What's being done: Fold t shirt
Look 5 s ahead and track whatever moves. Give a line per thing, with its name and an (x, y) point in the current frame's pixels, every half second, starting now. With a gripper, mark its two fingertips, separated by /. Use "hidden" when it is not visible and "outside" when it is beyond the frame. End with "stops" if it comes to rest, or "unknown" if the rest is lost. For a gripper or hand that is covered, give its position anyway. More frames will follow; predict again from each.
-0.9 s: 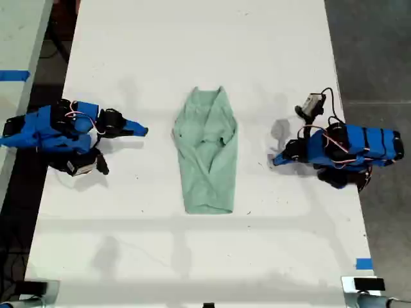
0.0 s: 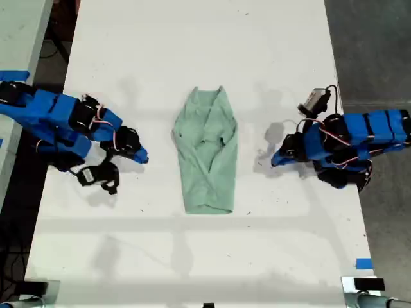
light green t-shirt: (206, 151) (206, 151) (206, 151) (206, 152) (205, 153) (204, 153) (203, 149) (202, 142) (202, 135) stops
robot's left gripper: (147, 161)/(147, 161) (181, 197)/(198, 201) (184, 205)/(192, 207) (184, 204)/(185, 205) (184, 205)/(185, 205) (182, 209)/(183, 209) (175, 199)/(175, 199) (188, 116)/(188, 116) (182, 105)/(198, 102) (148, 97)/(148, 97) (137, 145)/(137, 145)
robot's right gripper: (273, 162)/(274, 162) (240, 188)/(253, 189) (234, 198)/(244, 198) (226, 207)/(236, 207) (233, 206)/(248, 206) (225, 208)/(227, 208) (210, 196)/(211, 196) (223, 120)/(225, 120) (239, 111)/(259, 117) (273, 123)/(274, 123) (276, 159)/(277, 160)

